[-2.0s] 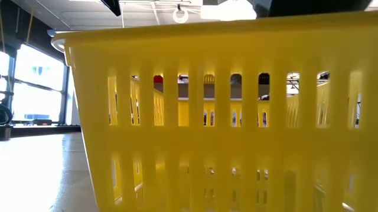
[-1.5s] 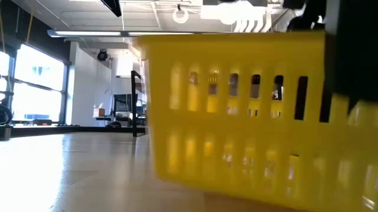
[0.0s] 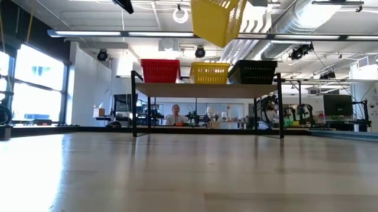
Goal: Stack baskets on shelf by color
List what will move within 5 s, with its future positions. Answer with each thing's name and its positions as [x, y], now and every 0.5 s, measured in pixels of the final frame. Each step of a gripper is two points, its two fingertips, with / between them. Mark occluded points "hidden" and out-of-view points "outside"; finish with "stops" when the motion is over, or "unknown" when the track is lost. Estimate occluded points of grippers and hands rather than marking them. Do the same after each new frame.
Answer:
yellow plastic basket: [219, 16] [216, 22] [213, 28] [210, 38] [210, 51] [210, 59] [210, 64] [210, 71] stops
left gripper: [130, 14]/[133, 12] [135, 20]/[139, 17] [140, 26]/[144, 22] [142, 30]/[146, 25] [141, 31]/[145, 27] [141, 32]/[145, 27] [141, 32]/[145, 27] [142, 32]/[145, 26] [137, 37]/[140, 29] [125, 33]/[123, 23] [113, 36]/[108, 24]
right gripper: outside outside [213, 32]/[216, 31] [213, 39]/[215, 37] [214, 51]/[216, 49] [214, 59]/[217, 57] [213, 55]/[216, 54] [211, 47]/[214, 45] [208, 33]/[207, 28] [206, 22]/[203, 16] [210, 19]/[208, 11]

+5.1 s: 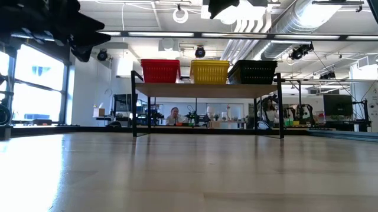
left gripper: [111, 38]/[105, 25] [109, 48]/[102, 35] stops
right gripper: [211, 19]/[209, 11] outside outside outside [289, 40]/[292, 30] [290, 61]/[293, 51] [294, 68]/[298, 58] [294, 76]/[297, 65] stops

